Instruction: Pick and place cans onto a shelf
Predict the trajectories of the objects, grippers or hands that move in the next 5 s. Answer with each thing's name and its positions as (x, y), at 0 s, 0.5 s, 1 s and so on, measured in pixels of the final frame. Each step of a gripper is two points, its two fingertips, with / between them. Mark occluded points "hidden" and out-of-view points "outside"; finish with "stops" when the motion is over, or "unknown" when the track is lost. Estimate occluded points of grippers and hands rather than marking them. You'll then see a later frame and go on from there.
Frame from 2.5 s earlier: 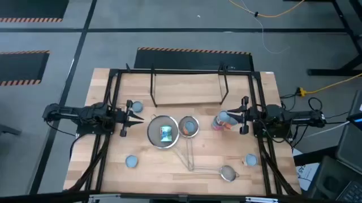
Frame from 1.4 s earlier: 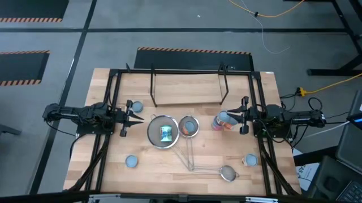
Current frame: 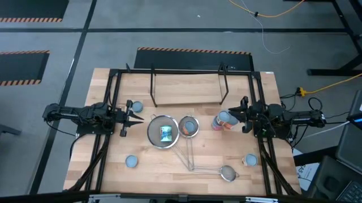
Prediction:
robot's right gripper: (229, 111)/(229, 109) (237, 106)/(236, 101) (236, 105)/(235, 100) (224, 108)/(225, 104) (217, 118)/(220, 115) (215, 122)/(218, 118) (216, 122)/(219, 118) (216, 121)/(219, 118) (217, 121)/(219, 118) (218, 117)/(221, 113) (220, 118)/(223, 114)

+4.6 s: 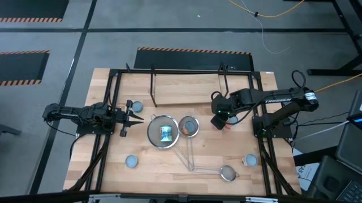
robot's right gripper: (219, 117)/(222, 113) (220, 118)/(223, 114) (220, 118)/(222, 115) (220, 116)/(222, 114) (220, 116)/(222, 114) (220, 117)/(221, 115) (221, 115)/(221, 115) (213, 111)/(213, 110) (211, 98)/(211, 98) (208, 98)/(208, 97) (202, 97)/(202, 97)

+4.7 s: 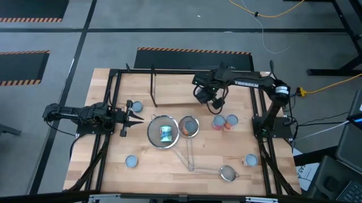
robot's left gripper: (144, 120)/(144, 123) (144, 120)/(144, 123) (144, 120)/(144, 123) (144, 120)/(144, 123) (144, 120)/(144, 123) (144, 120)/(144, 122) (142, 117)/(142, 119) (144, 110)/(144, 113) (144, 110)/(144, 112) (135, 106)/(136, 108) (134, 105)/(136, 108)
robot's right gripper: (205, 98)/(205, 98) (200, 98)/(200, 97) (199, 97)/(199, 97) (200, 96)/(199, 96) (200, 97)/(199, 95) (200, 95)/(199, 94) (208, 99)/(207, 97) (218, 111)/(217, 109) (224, 118)/(223, 116) (221, 118)/(220, 116) (220, 118)/(220, 116)

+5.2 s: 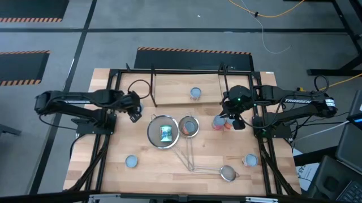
small can with blue-grey lid: (137, 107) hidden hidden hidden hidden hidden hidden (154, 119) (170, 113) (179, 105) (181, 101)
robot's left gripper: (135, 106)/(137, 109) (139, 109)/(141, 111) (139, 107)/(141, 110) (138, 108)/(140, 111) (139, 110)/(140, 111) (138, 114)/(138, 114) (140, 124)/(140, 124) (152, 125)/(152, 125) (169, 117)/(169, 117) (181, 105)/(181, 105) (181, 100)/(181, 100)

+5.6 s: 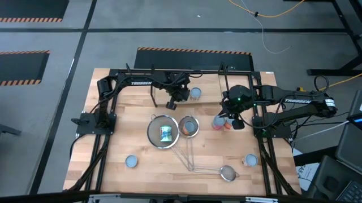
small can with pink label: (218, 122) (218, 122) (218, 122) (218, 122) (218, 122) (218, 122) (218, 122) (218, 122) (218, 122) (218, 122) (215, 116)
robot's left gripper: (181, 100)/(181, 100) (181, 99)/(181, 101) (182, 98)/(181, 100) (178, 99)/(177, 101) (169, 97)/(168, 99) (155, 105)/(155, 108) (157, 113)/(157, 115) stops
robot's right gripper: (220, 117)/(219, 115) (220, 117)/(219, 115) (220, 117)/(219, 115) (220, 117)/(219, 115) (219, 117)/(219, 115) (213, 115)/(212, 110) (213, 128)/(213, 123) (215, 128)/(216, 123) (215, 127)/(216, 122) stops

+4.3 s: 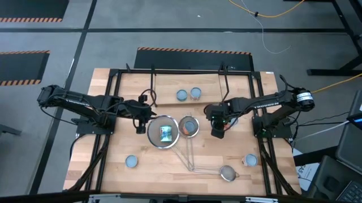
small can with pink label: (218, 122) (218, 122) (210, 105) (202, 89) (193, 72) (194, 73) (195, 74) (196, 76) (196, 78) stops
robot's right gripper: (214, 127)/(215, 123) (215, 125)/(215, 125) (214, 123)/(214, 123) (205, 109)/(205, 109) (201, 77)/(201, 77) (199, 72)/(199, 72) (199, 78)/(199, 78) (199, 80)/(199, 79) stops

